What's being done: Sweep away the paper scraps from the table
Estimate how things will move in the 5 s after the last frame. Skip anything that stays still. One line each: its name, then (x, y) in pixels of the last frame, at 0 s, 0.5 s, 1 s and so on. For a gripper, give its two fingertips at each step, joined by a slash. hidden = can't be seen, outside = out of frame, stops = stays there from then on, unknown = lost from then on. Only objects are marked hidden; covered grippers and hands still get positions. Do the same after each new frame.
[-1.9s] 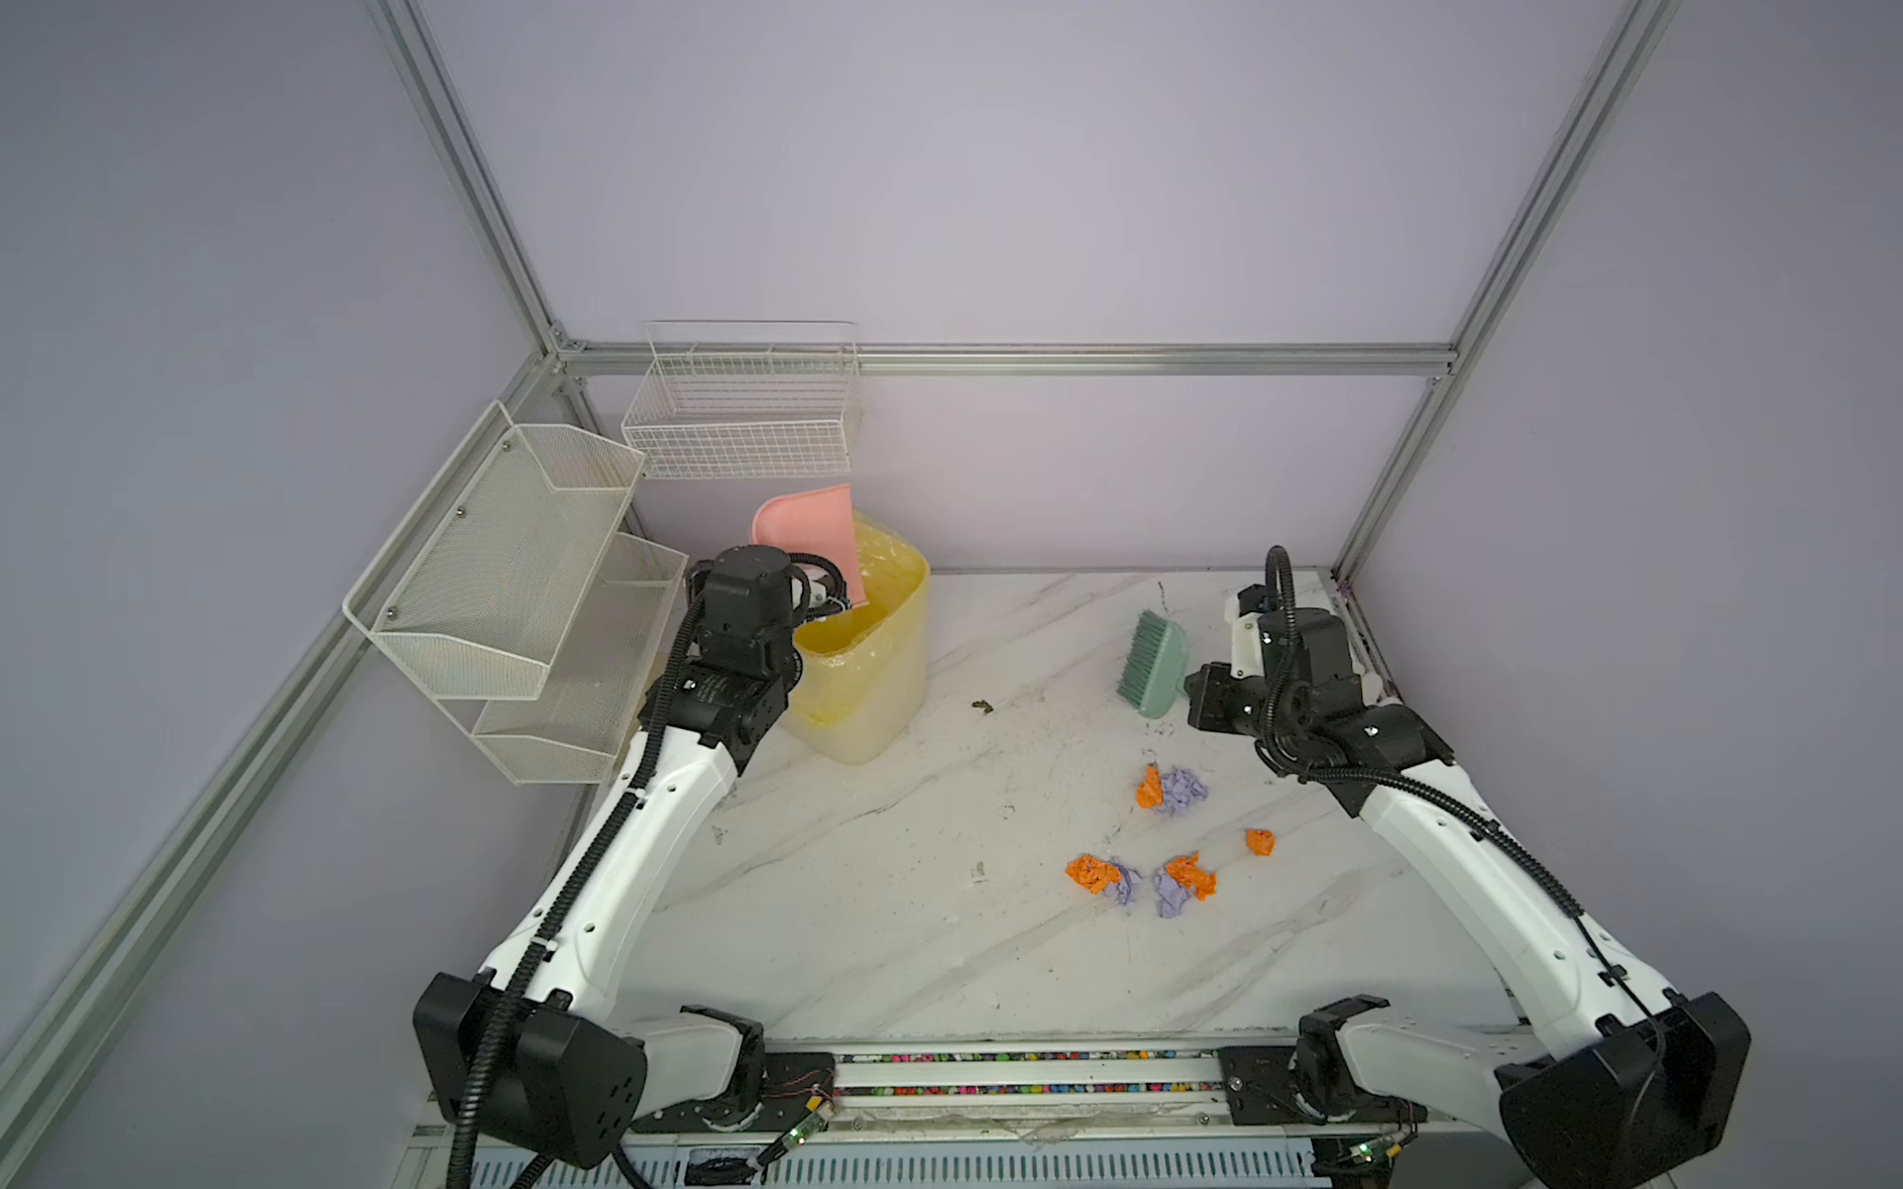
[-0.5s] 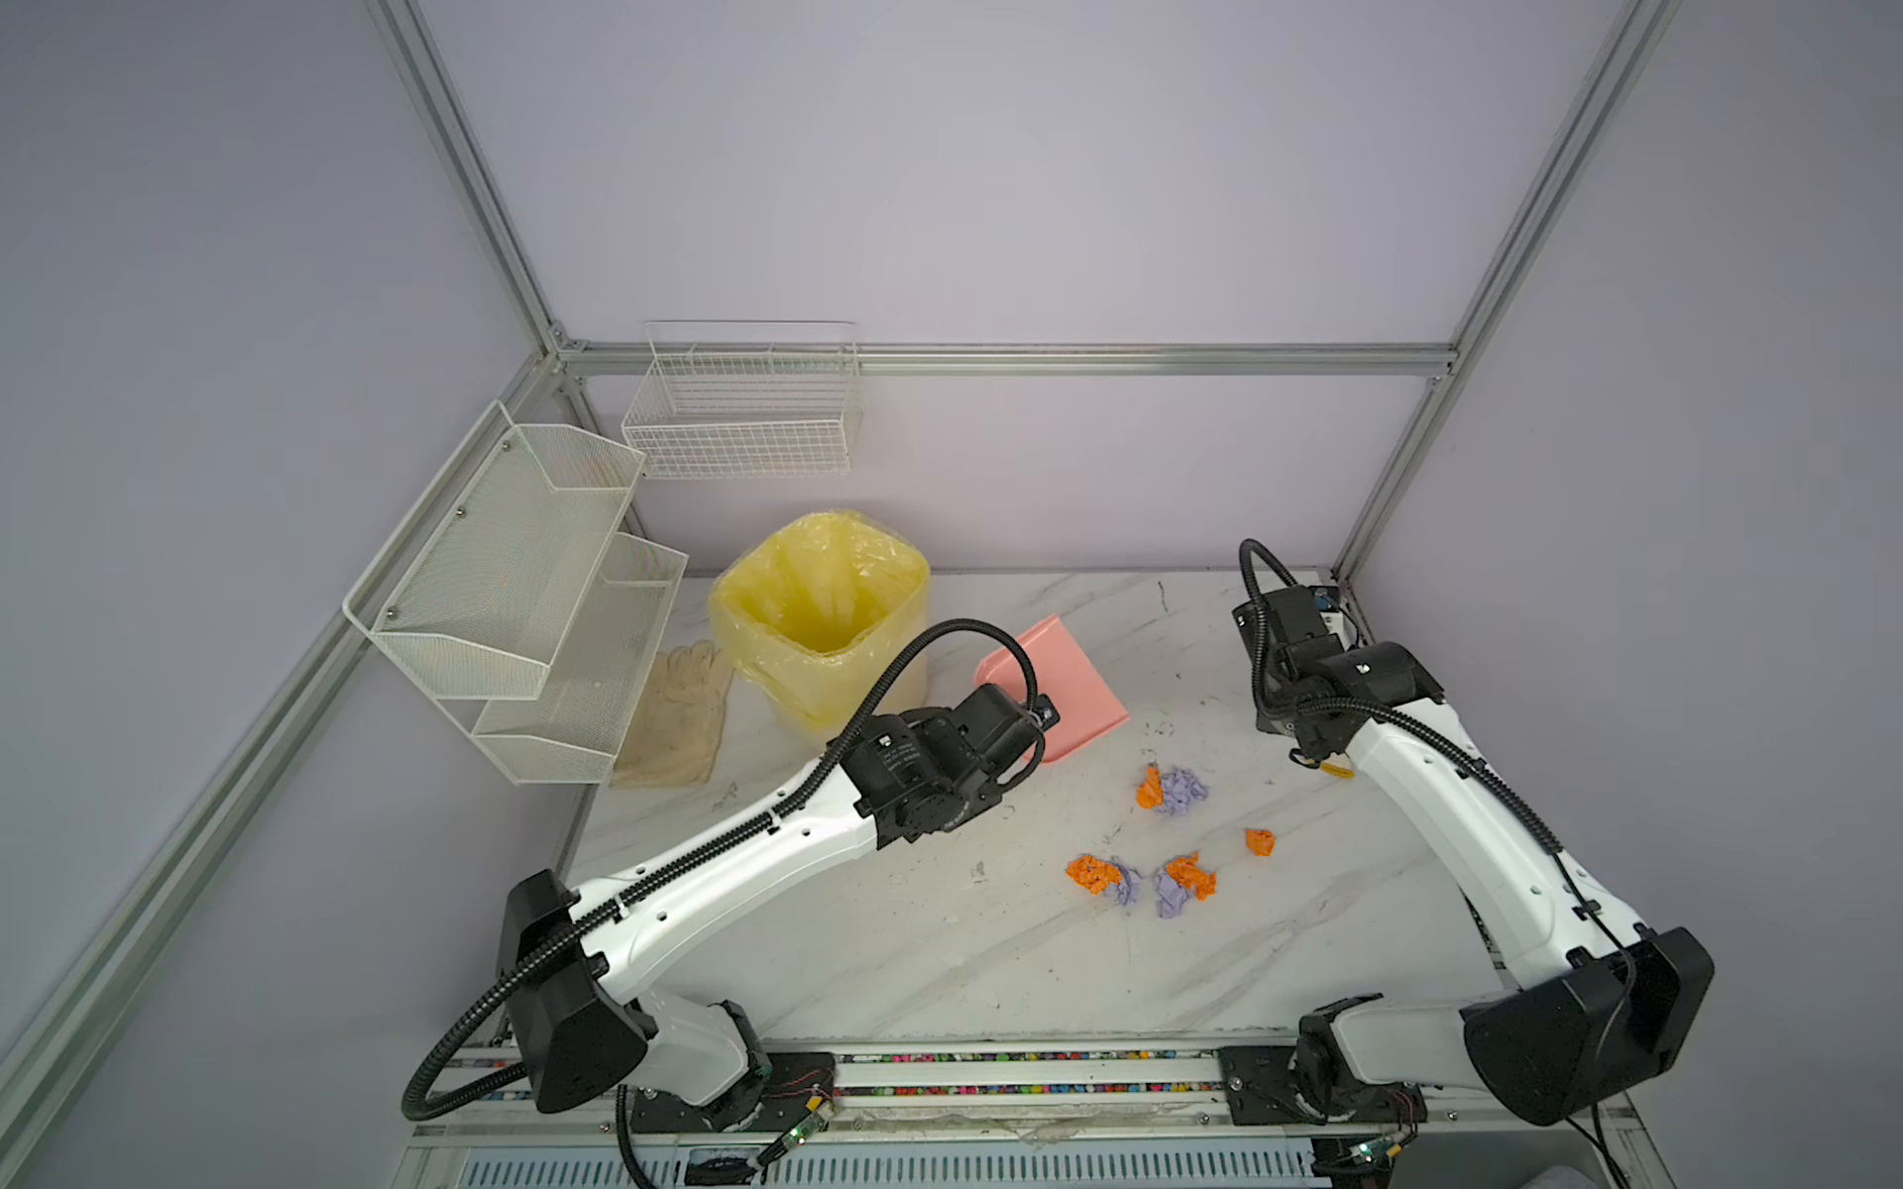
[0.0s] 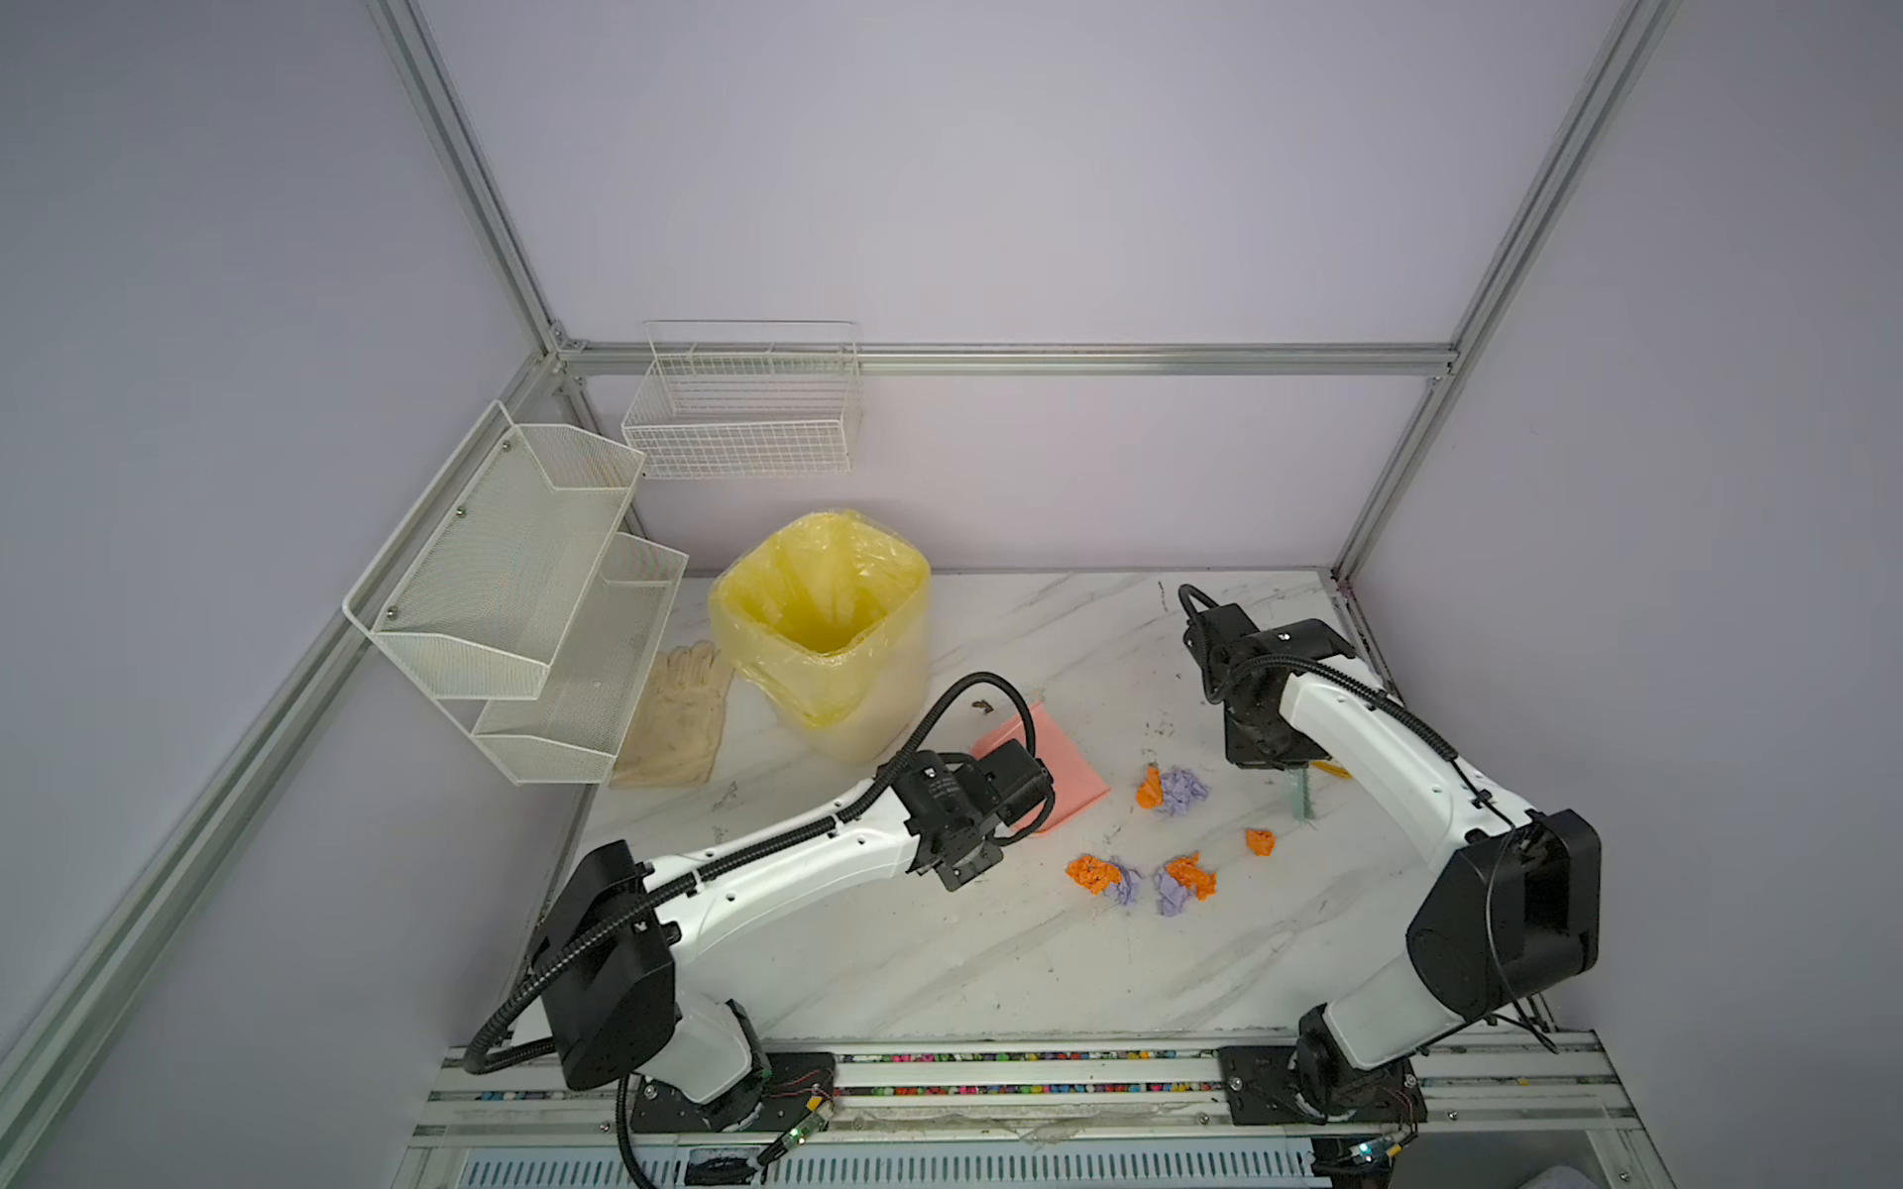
pink dustpan: (1035, 770) (1044, 820) (1038, 837) (1042, 826) (1042, 822) (1049, 863) (1043, 893) (1038, 887) stops
green hand brush: (1299, 767) (1288, 803) (1273, 815) (1242, 822) (1218, 826) (1207, 826) (1202, 824) (1199, 823) (1196, 821) (1190, 818) (1156, 812)
orange paper scrap: (1151, 788) (1151, 788) (1151, 788) (1151, 788) (1135, 796) (1124, 803) (1124, 803) (1124, 803) (1124, 803) (1121, 803) (1103, 785)
small orange paper scrap: (1258, 841) (1258, 841) (1250, 841) (1216, 845) (1191, 847) (1180, 845) (1175, 844) (1172, 844) (1169, 844) (1161, 842) (1129, 854)
orange paper scrap: (1189, 874) (1189, 874) (1189, 874) (1189, 874) (1186, 874) (1180, 872) (1175, 871) (1175, 871) (1172, 871) (1169, 868) (1150, 881)
purple paper scrap: (1183, 788) (1183, 788) (1183, 788) hidden (1160, 785) (1158, 785) (1157, 785) (1157, 785) (1157, 785) (1154, 785) (1133, 795)
robot's left gripper: (948, 821)/(956, 836) (950, 857)/(956, 872) (946, 879)/(952, 894) (939, 879)/(944, 895) (943, 864)/(949, 880) (952, 899)/(957, 916) (942, 915)/(945, 933) (933, 911)/(935, 927) stops
robot's right gripper: (1286, 755)/(1295, 755) (1277, 780)/(1286, 780) (1270, 793)/(1278, 792) (1217, 807)/(1225, 806) (1203, 804)/(1211, 803) (1198, 803)/(1207, 803) (1198, 801)/(1206, 800) (1198, 799)/(1207, 799) (1195, 798)/(1203, 797) (1190, 795)/(1198, 794) (1171, 801)/(1179, 800)

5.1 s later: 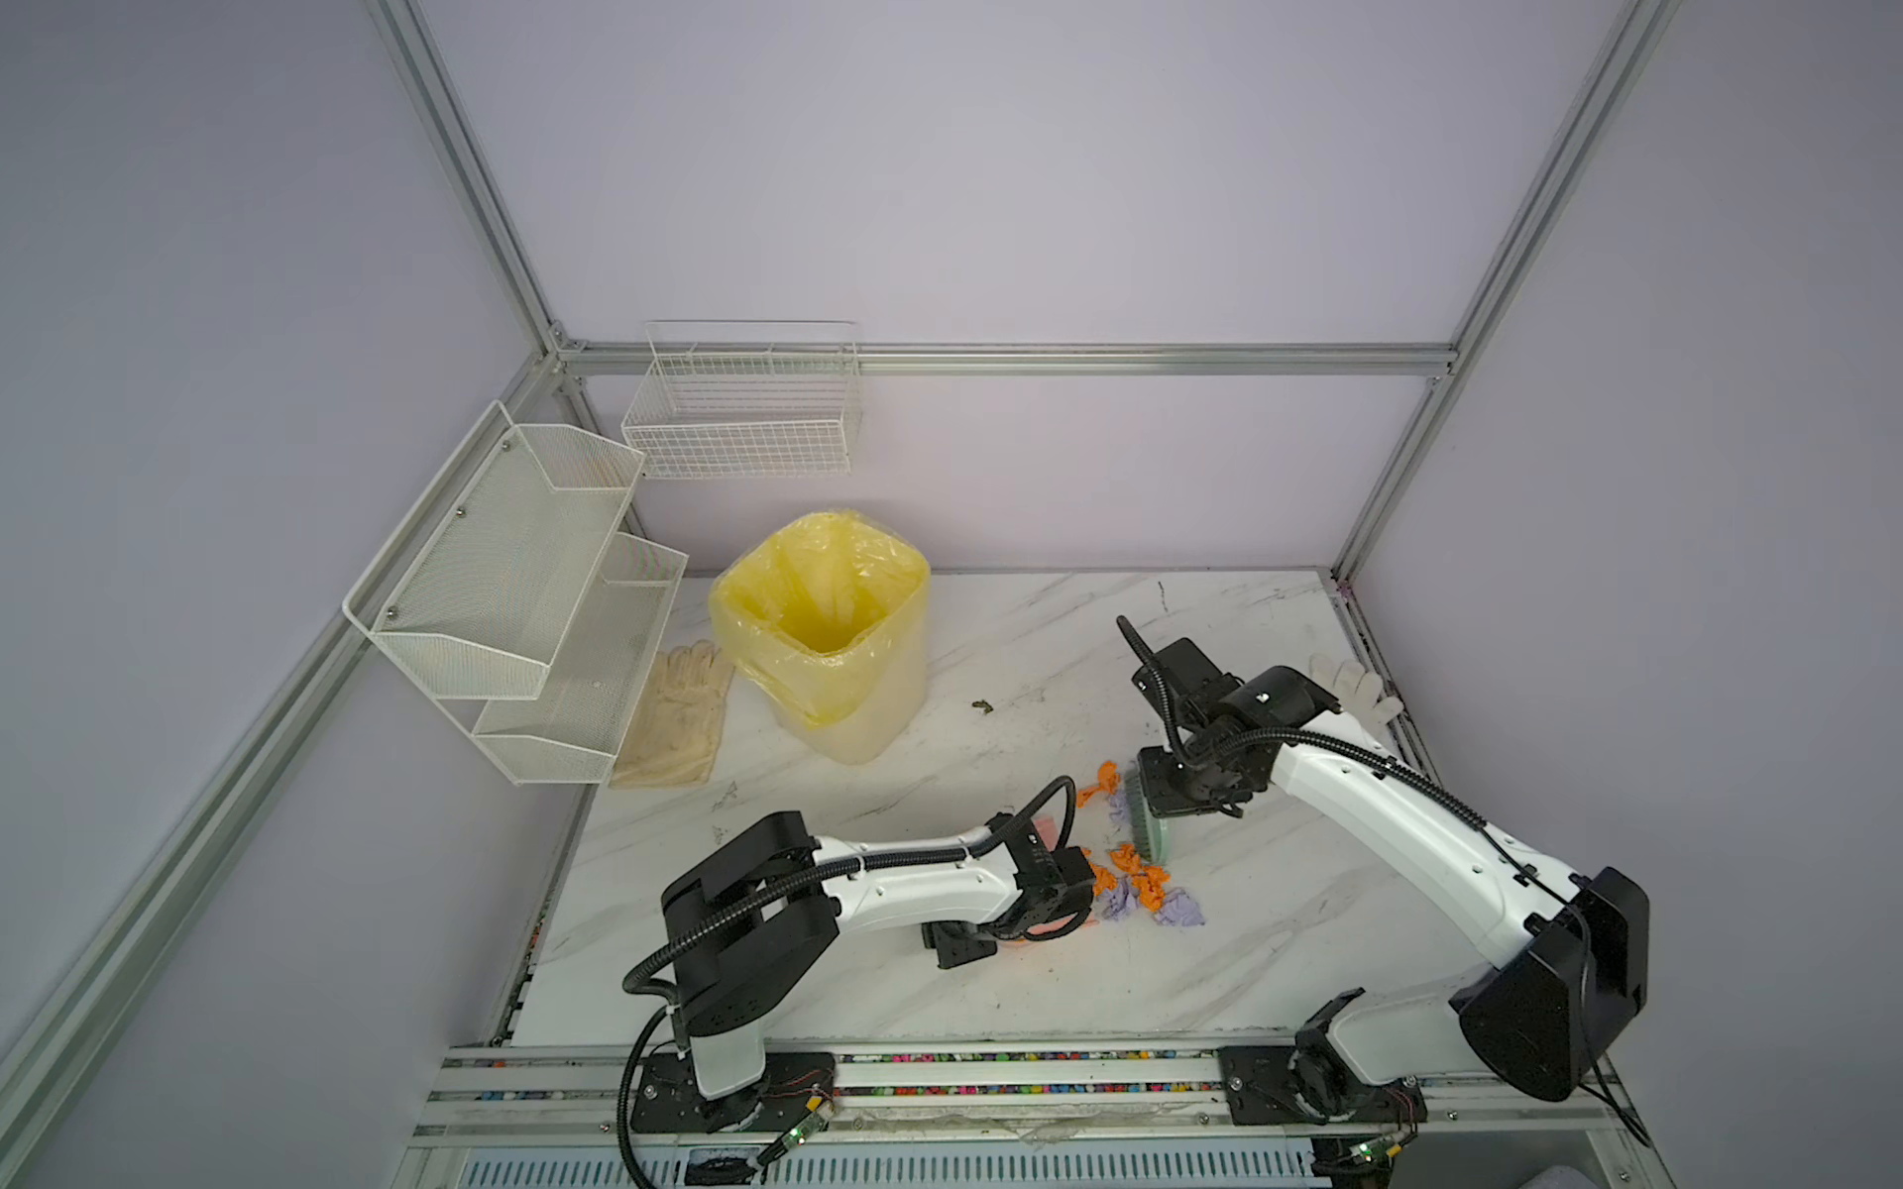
pink dustpan: (1026, 883) (1029, 889) (1023, 853) (1001, 822) (994, 815) (982, 819) (973, 827) (974, 828) (975, 832) (978, 832) (960, 817)
green hand brush: (1151, 811) (1097, 800) (1109, 779) (1089, 729) (1054, 757) stops
small orange paper scrap: (1124, 856) (1094, 868) (1094, 868) (1074, 853) stops
orange paper scrap: (1148, 883) (1109, 886) stops
orange paper scrap: (1100, 880) hidden (1082, 898) (1073, 895) (1073, 895) (1071, 892) stops
robot's left gripper: (922, 907)/(925, 923) (925, 913)/(928, 929) (919, 884)/(923, 900) (904, 864)/(909, 878) (904, 861)/(911, 875) (902, 859)/(908, 873) (896, 838)/(926, 891) (866, 812)/(919, 868) (884, 844)/(920, 880) (887, 860)/(908, 881) (891, 867)/(902, 878)
robot's right gripper: (1163, 800)/(1171, 799) (1113, 791)/(1121, 790) (1124, 772)/(1132, 771) (1103, 727)/(1111, 727) (1069, 763)/(1076, 763) (1061, 768)/(1068, 768) (1061, 773)/(1068, 773) (1061, 770)/(1069, 770) stops

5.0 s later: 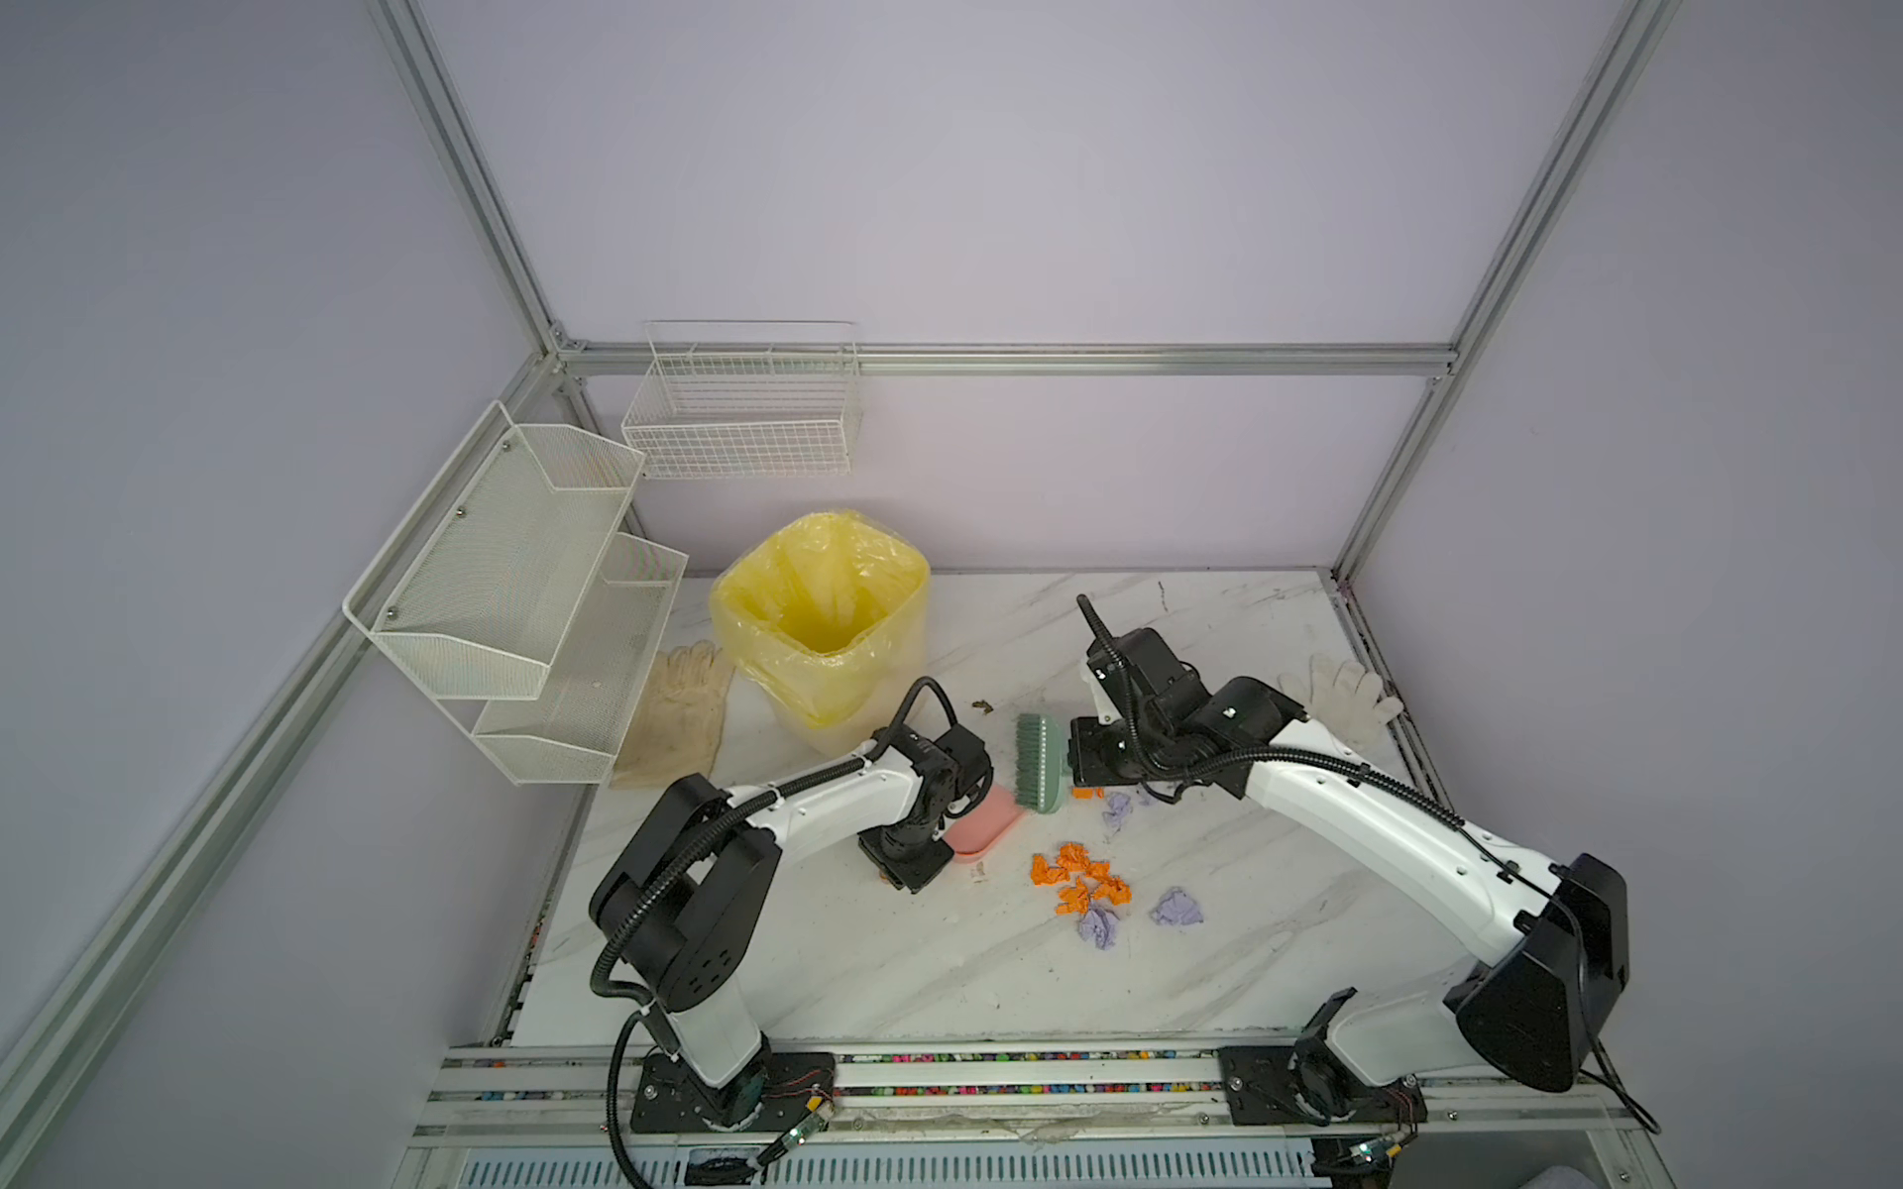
pink dustpan: (960, 817) (987, 832) (1014, 847) (1026, 864) (1000, 901) (988, 914) (1004, 901) (1001, 891) (1004, 875) (1001, 824) (1006, 732)
green hand brush: (1053, 761) (1118, 782) (1192, 811) (1217, 851) (1208, 866) (1180, 866) (1122, 855) (1052, 827) (1078, 797) (1135, 762) (1146, 776)
small orange paper scrap: (1070, 856) (1070, 856) (1070, 856) (1070, 856) (1070, 856) (1070, 856) (1049, 847) hidden (1017, 820) (999, 778) hidden
orange paper scrap: (1109, 886) (1109, 886) (1109, 886) (1109, 886) (1109, 886) (1107, 886) (1073, 867) hidden (1047, 823) stops
purple paper scrap: (1097, 924) (1097, 924) (1097, 924) (1097, 924) (1097, 924) (1097, 924) (1071, 927) (1007, 937) hidden hidden hidden
purple paper scrap: (1178, 907) (1178, 907) (1178, 907) (1178, 907) (1168, 904) (1147, 906) (1092, 907) hidden hidden hidden hidden
robot's left gripper: (891, 867)/(902, 878) (893, 862)/(903, 874) (912, 873)/(920, 889) (918, 880)/(923, 897) (902, 917)/(904, 935) (878, 925)/(879, 943) (897, 913)/(898, 929) (896, 906)/(897, 923) (896, 897)/(898, 914) (884, 872)/(887, 888) (903, 768)/(910, 783)
robot's right gripper: (1070, 760)/(1077, 760) (1143, 764)/(1151, 764) (1207, 806)/(1216, 806) (1225, 837)/(1234, 837) (1225, 857)/(1234, 856) (1197, 859)/(1205, 858) (1143, 849)/(1151, 848) (1064, 835)/(1072, 834) (1101, 800)/(1108, 799) (1163, 747)/(1171, 747) (1164, 783)/(1172, 782)

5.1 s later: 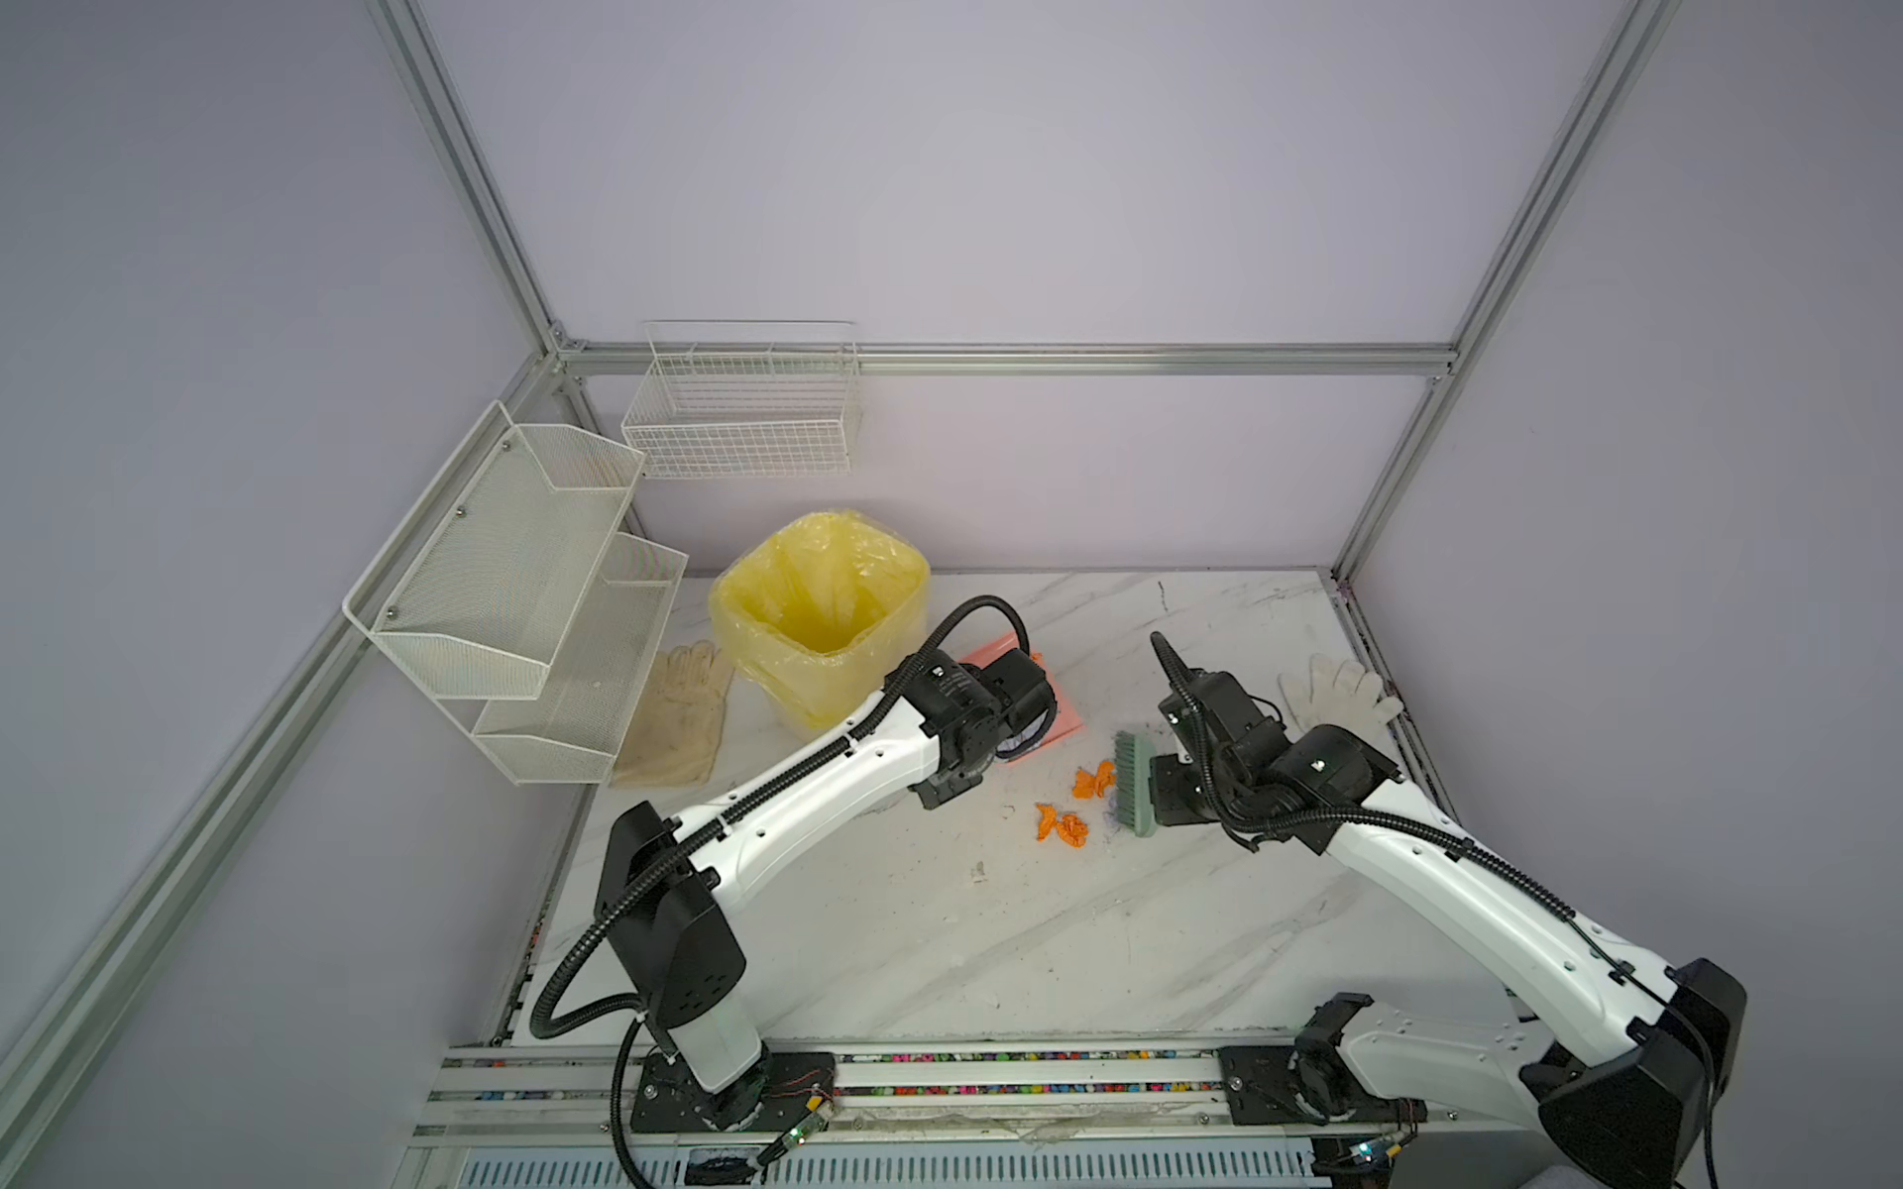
pink dustpan: (1008, 704) (1022, 611) (997, 546) (911, 504) (820, 505) (773, 540) (781, 514) (768, 519) (782, 543) (818, 567) (817, 551)
small orange paper scrap: hidden (1040, 572) (1010, 510) (951, 473) hidden hidden (856, 538) hidden hidden hidden hidden
purple paper scrap: hidden (1039, 635) (1011, 578) (969, 538) hidden hidden hidden hidden hidden hidden hidden
purple paper scrap: hidden (1060, 620) (1032, 561) (978, 526) hidden hidden hidden hidden hidden hidden hidden
robot's left gripper: (910, 746)/(917, 760) (925, 667)/(933, 681) (911, 608)/(920, 622) (840, 576)/(851, 588) (732, 589)/(743, 601) (691, 587)/(696, 601) (694, 547)/(697, 562) (675, 553)/(677, 568) (681, 565)/(683, 579) (735, 572)/(735, 586) (724, 556)/(723, 571)

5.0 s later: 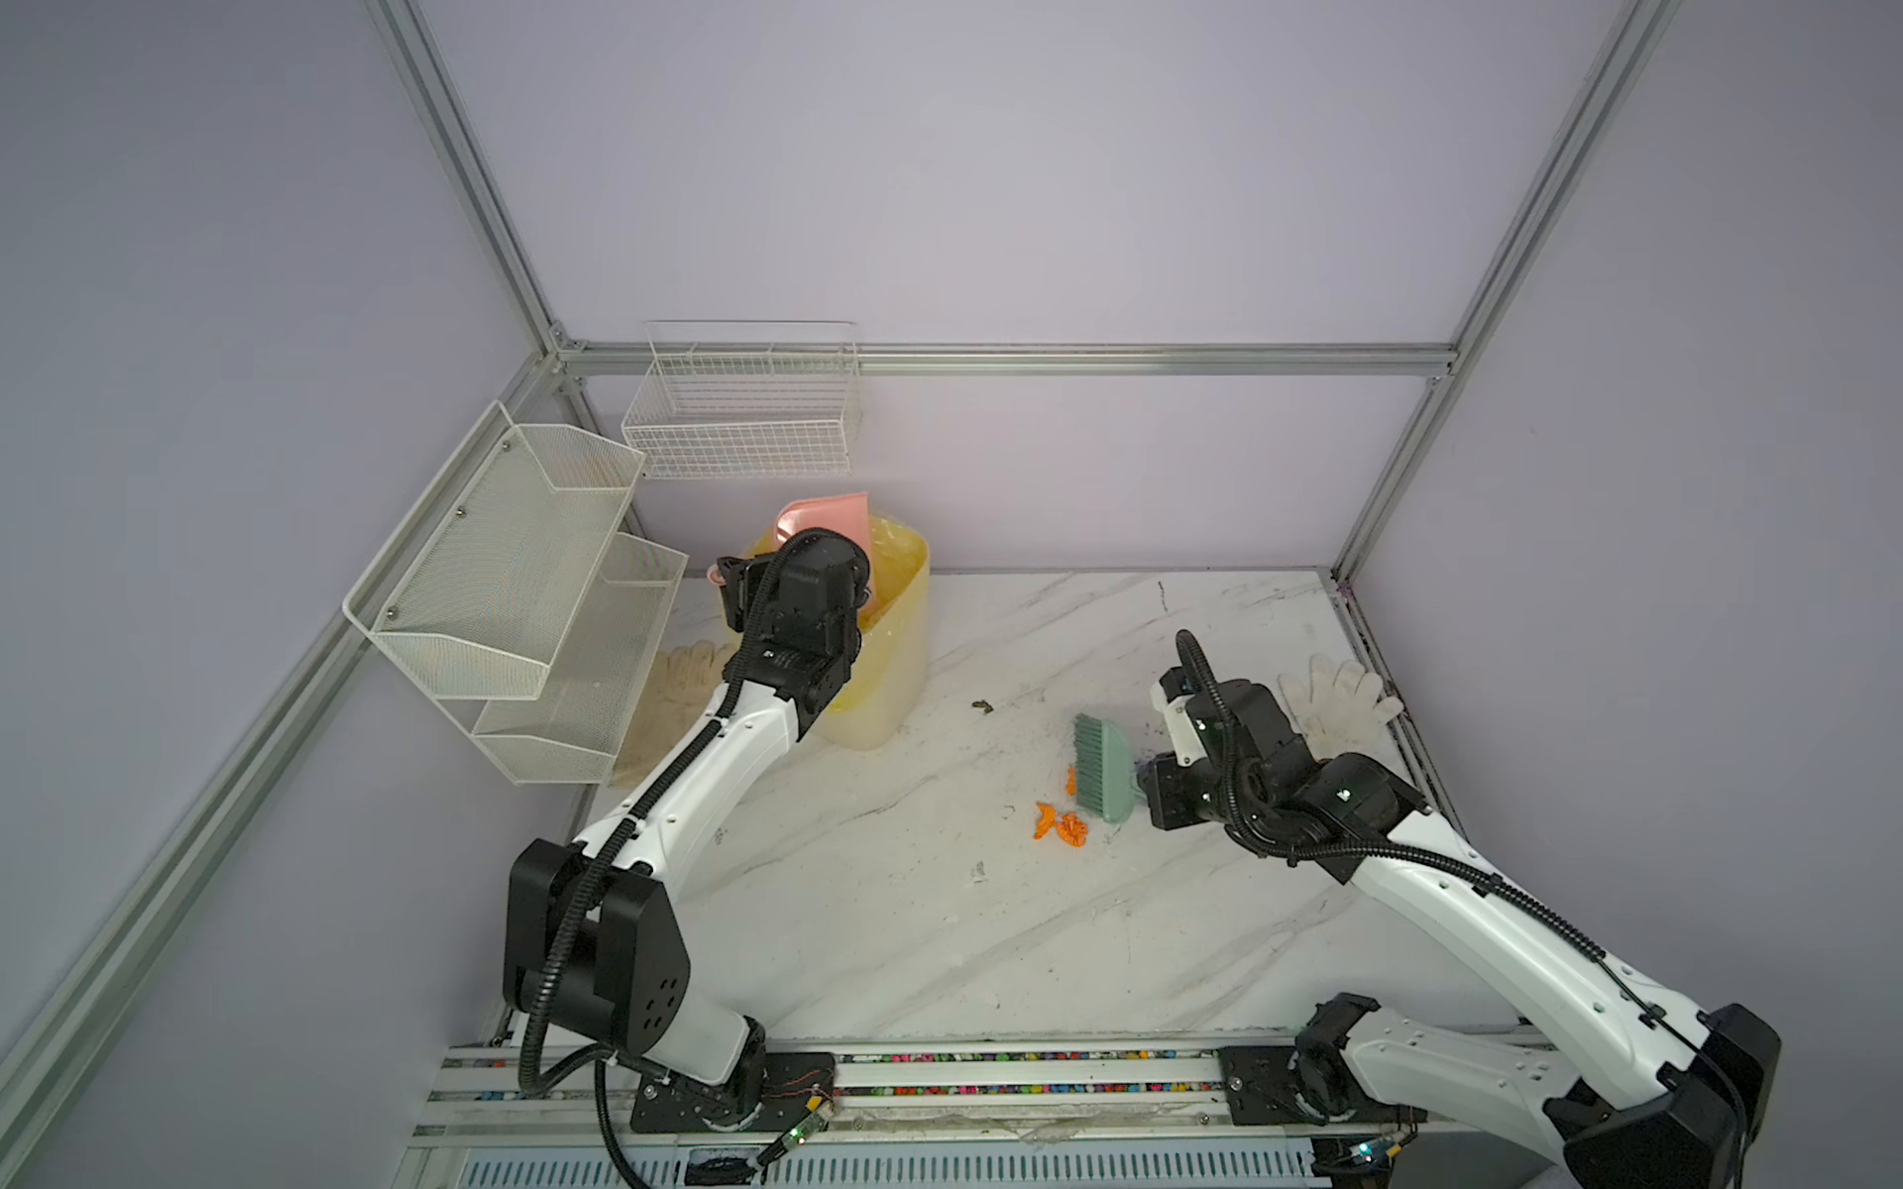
pink dustpan: (818, 553) (803, 520) (903, 501) (1016, 569) (1069, 672) (1016, 758) (994, 797) (964, 813) stops
green hand brush: (1115, 767) (1115, 767) (1110, 738) (1116, 724) (1128, 726) (1125, 707) (1076, 704) (1040, 739) stops
robot's left gripper: (726, 560)/(725, 575) (705, 538)/(706, 553) (788, 492)/(793, 514) (930, 600)/(933, 615) (965, 713)/(972, 728) (903, 842)/(912, 856) (907, 855)/(917, 869) (896, 851)/(914, 875) (870, 831)/(917, 879) (878, 850)/(913, 882) (876, 860)/(899, 880)
robot's right gripper: (1141, 779)/(1148, 778) (1141, 779)/(1148, 778) (1136, 752)/(1143, 752) (1138, 739)/(1146, 739) (1149, 734)/(1157, 734) (1155, 706)/(1162, 706) (1092, 711)/(1099, 711) (1064, 751)/(1070, 750) stops

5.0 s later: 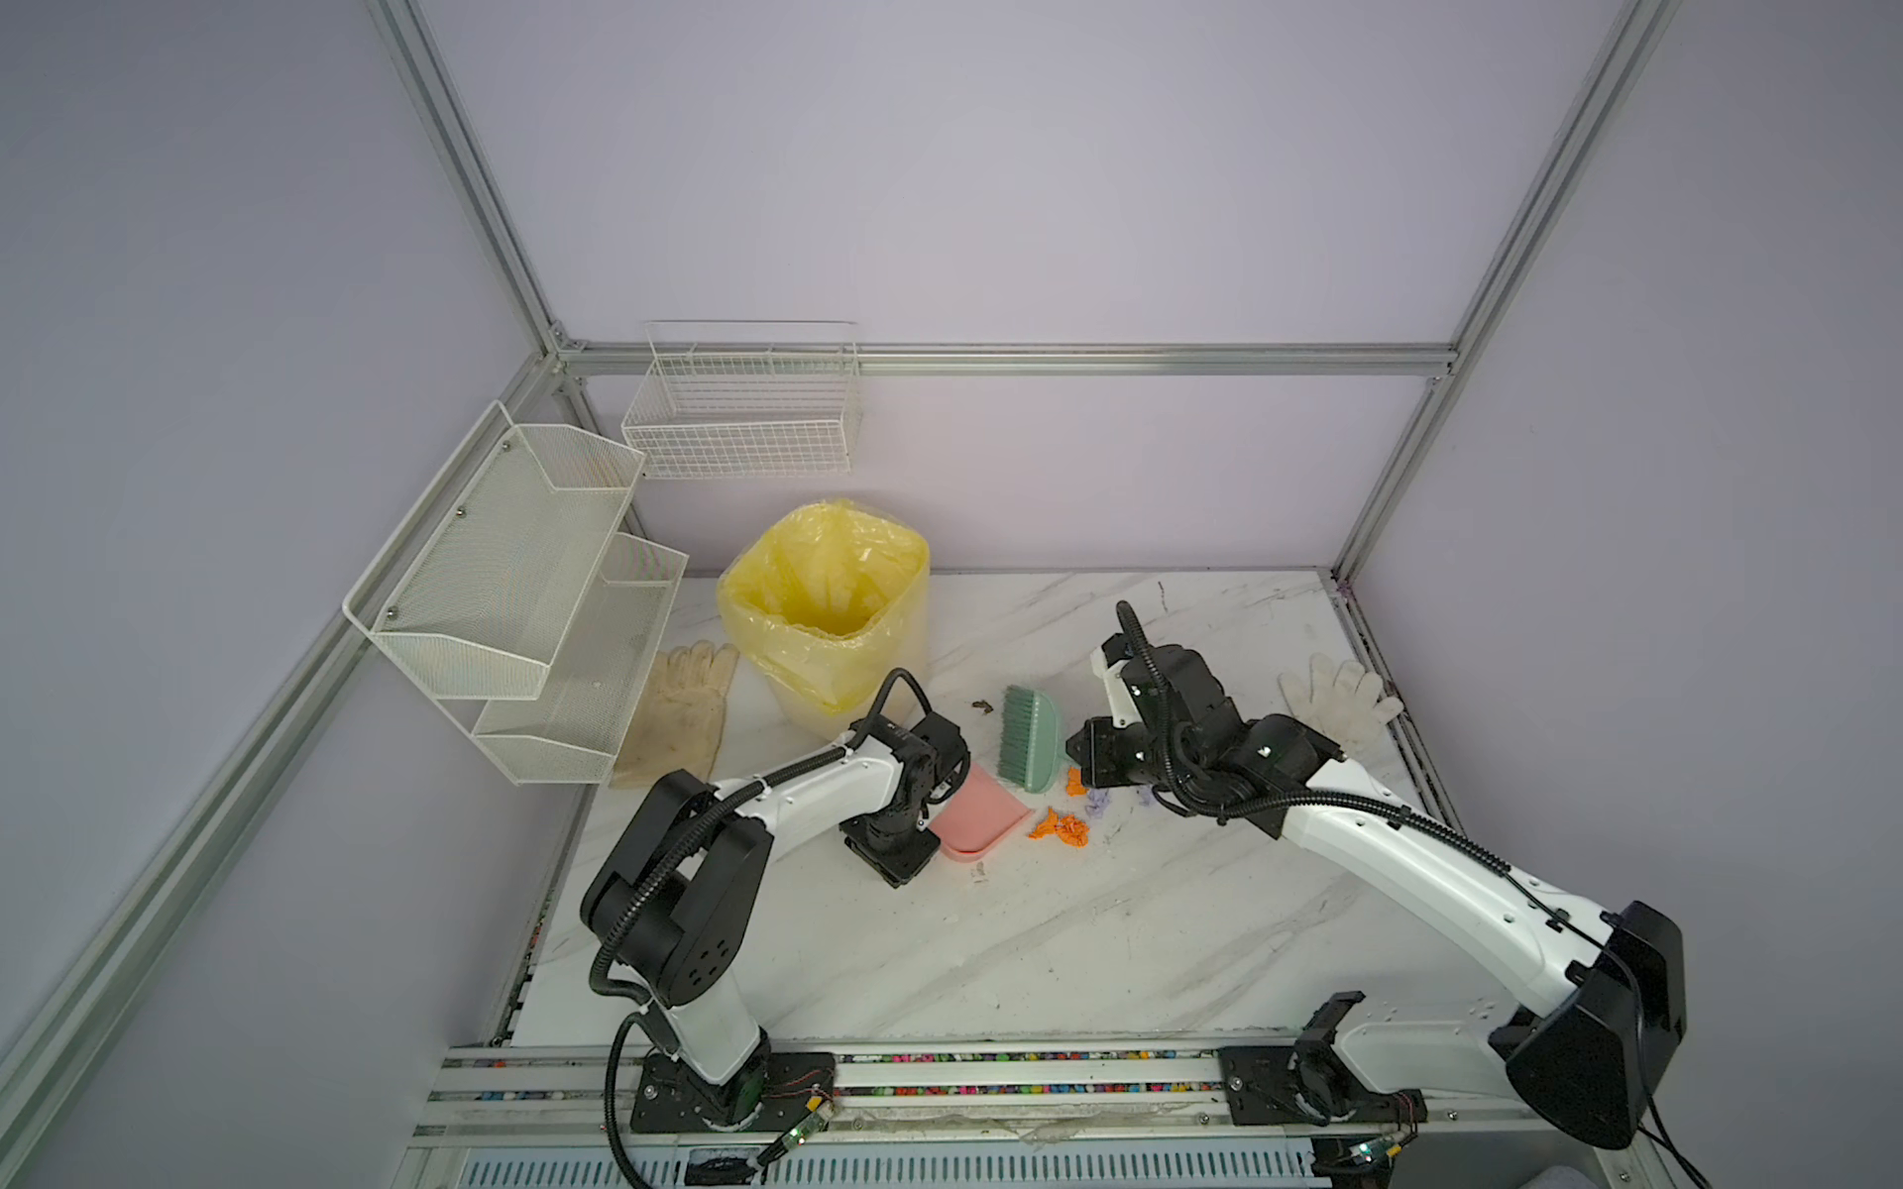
pink dustpan: (963, 811) (958, 809) (965, 811) (991, 826) (1003, 854) (1007, 864) (1016, 861) (1024, 858) stops
green hand brush: (1044, 737) (1061, 731) (1146, 682) hidden hidden (1177, 733) (1172, 741) (1149, 745) (1097, 754) (1069, 753) (1138, 715)
orange paper scrap: (1085, 779) (1085, 779) (1085, 779) (1085, 779) (1085, 779) (1085, 779) (1085, 779) (1080, 778) (1051, 773) (1030, 770) (1034, 770)
robot's left gripper: (876, 860)/(899, 880) (884, 865)/(895, 875) (889, 858)/(900, 869) (904, 873)/(915, 886) (924, 893)/(934, 906) (930, 900)/(939, 913) (930, 903)/(938, 917) (935, 898)/(943, 912) (951, 893)/(959, 906) stops
robot's right gripper: (1068, 747)/(1075, 747) (1077, 746)/(1084, 745) (1157, 699)/(1165, 698) (1213, 681)/(1221, 680) (1201, 706)/(1209, 703) (1193, 717)/(1200, 714) (1176, 726)/(1184, 722) (1150, 731)/(1157, 728) (1112, 752)/(1118, 749) (1088, 758)/(1096, 755) (1160, 698)/(1168, 696)

